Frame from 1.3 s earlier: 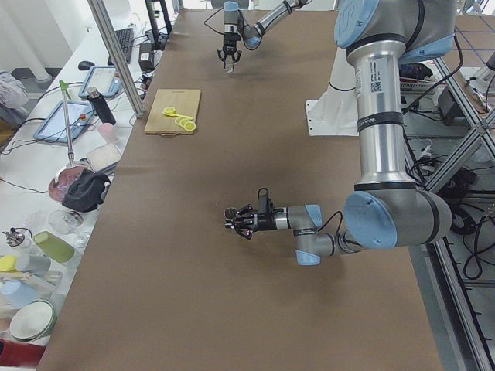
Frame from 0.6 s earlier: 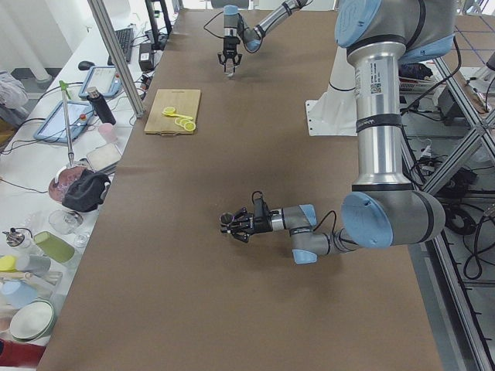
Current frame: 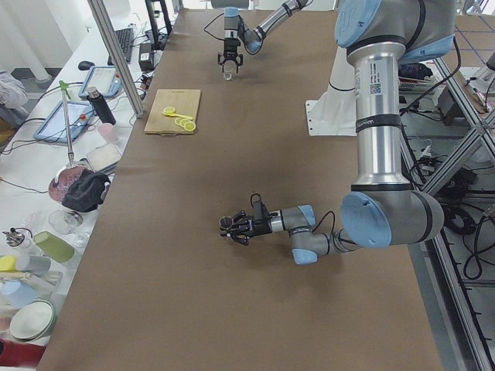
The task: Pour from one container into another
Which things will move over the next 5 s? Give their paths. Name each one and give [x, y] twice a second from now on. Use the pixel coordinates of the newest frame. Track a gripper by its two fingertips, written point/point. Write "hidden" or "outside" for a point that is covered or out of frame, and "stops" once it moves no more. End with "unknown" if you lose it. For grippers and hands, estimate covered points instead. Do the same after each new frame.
robot's left gripper: [220, 234]/[220, 229] [221, 233]/[220, 228] [222, 235]/[221, 223] [227, 231]/[227, 210] [237, 228]/[237, 208] [243, 216]/[244, 196] [247, 190]/[249, 171] [244, 165]/[249, 148] [231, 152]/[238, 137] [214, 159]/[223, 143] [207, 194]/[211, 174]
robot's right gripper: [237, 75]/[225, 75] [237, 76]/[224, 75] [235, 75]/[221, 74] [228, 71]/[213, 69] [220, 65]/[206, 62] [202, 44]/[194, 39] [197, 25]/[194, 17] [206, 16]/[208, 9] [228, 13]/[232, 7] [239, 14]/[243, 8] [243, 14]/[247, 8]

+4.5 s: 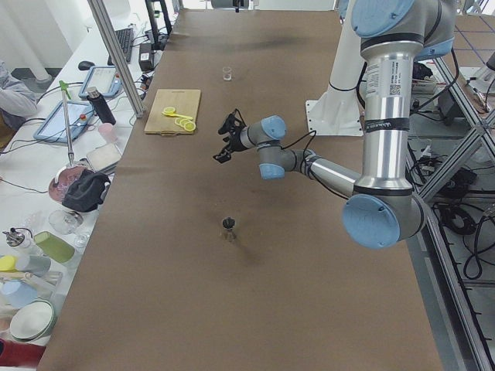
robot's left gripper: [215, 157]/[224, 141] [207, 190]/[211, 170] [211, 225]/[207, 203] [212, 257]/[209, 232] [226, 271]/[221, 243] [237, 281]/[235, 252] [246, 286]/[242, 256] stops

